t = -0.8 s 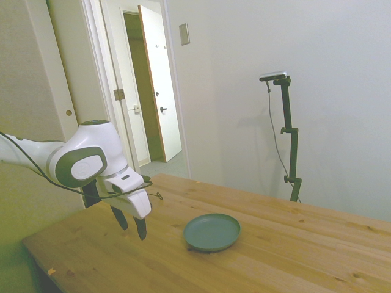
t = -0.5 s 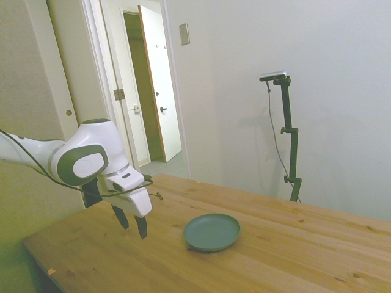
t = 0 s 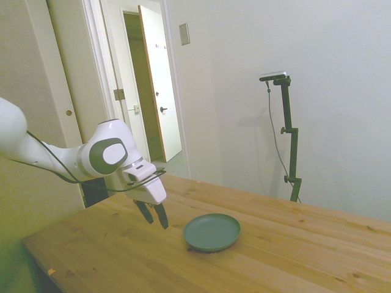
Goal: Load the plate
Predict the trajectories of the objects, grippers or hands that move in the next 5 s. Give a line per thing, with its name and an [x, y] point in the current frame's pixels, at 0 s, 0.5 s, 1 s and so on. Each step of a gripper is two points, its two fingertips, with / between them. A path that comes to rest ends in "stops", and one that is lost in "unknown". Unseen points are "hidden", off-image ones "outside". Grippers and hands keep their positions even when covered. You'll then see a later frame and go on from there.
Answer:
green plate: [211, 233] [211, 233] [211, 233] [211, 233] [212, 233] [212, 234] [207, 240] [194, 239] [183, 220] [172, 202] [160, 188]
gripper: [164, 225]/[151, 220] [190, 225]/[178, 222] [195, 229]/[183, 227] [196, 231]/[184, 229] [194, 232]/[185, 230] [190, 233]/[186, 232] [188, 231]/[188, 231] [178, 228]/[177, 228] [172, 211]/[172, 211] [162, 184]/[162, 184] [147, 154]/[147, 154]

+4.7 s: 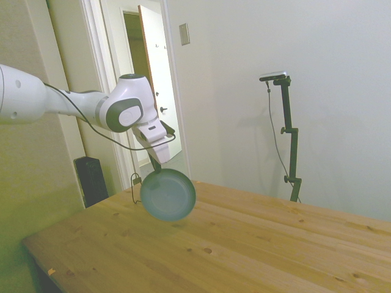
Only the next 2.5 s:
green plate: [168, 195] [155, 184] [141, 173] [138, 173] [138, 175] [138, 178]
gripper: [158, 171]/[158, 171] [139, 148]/[139, 148] [134, 148]/[134, 148] [132, 151]/[132, 151] [135, 157]/[135, 157] [135, 159]/[135, 159]

